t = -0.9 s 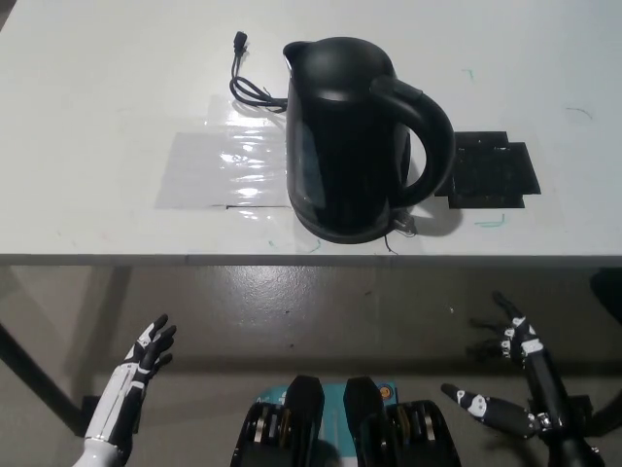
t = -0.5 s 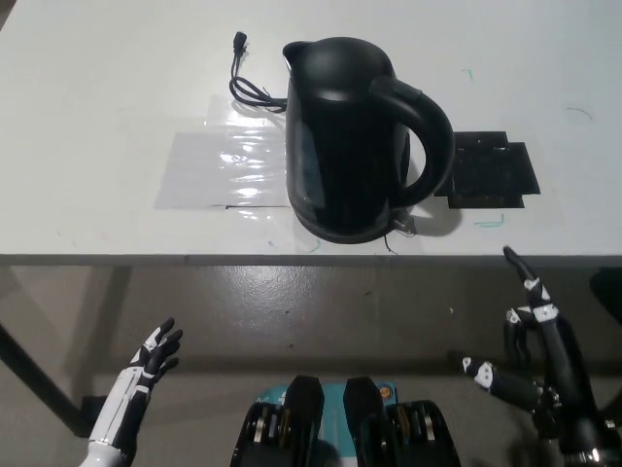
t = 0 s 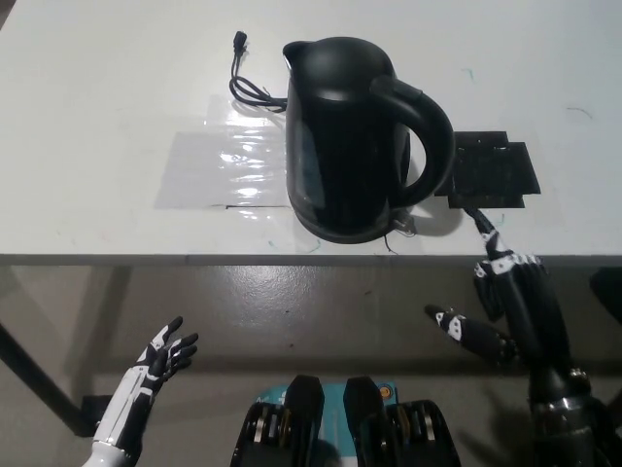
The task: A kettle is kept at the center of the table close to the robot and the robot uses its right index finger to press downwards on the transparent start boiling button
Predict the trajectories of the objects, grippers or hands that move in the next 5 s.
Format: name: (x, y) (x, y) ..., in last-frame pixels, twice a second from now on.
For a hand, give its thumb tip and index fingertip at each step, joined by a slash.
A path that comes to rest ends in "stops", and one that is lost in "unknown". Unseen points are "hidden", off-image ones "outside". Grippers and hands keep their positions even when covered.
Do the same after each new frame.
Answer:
left robot hand: (164, 351)/(181, 319) (168, 349)/(183, 317) (173, 347)/(184, 316) (170, 348)/(186, 316) (169, 348)/(187, 315) (169, 348)/(187, 315) (169, 347)/(188, 314) (167, 345)/(188, 311) (167, 344)/(188, 310) (167, 344)/(188, 311) (166, 340)/(188, 306)
right robot hand: (427, 308)/(467, 209) (411, 315)/(427, 212) (406, 317)/(413, 217) (408, 312)/(413, 214) (410, 309)/(417, 211) (409, 311)/(413, 214) (405, 313)/(406, 218) (405, 313)/(405, 216) (403, 308)/(410, 211) (399, 296)/(432, 187) (431, 376)/(476, 259)

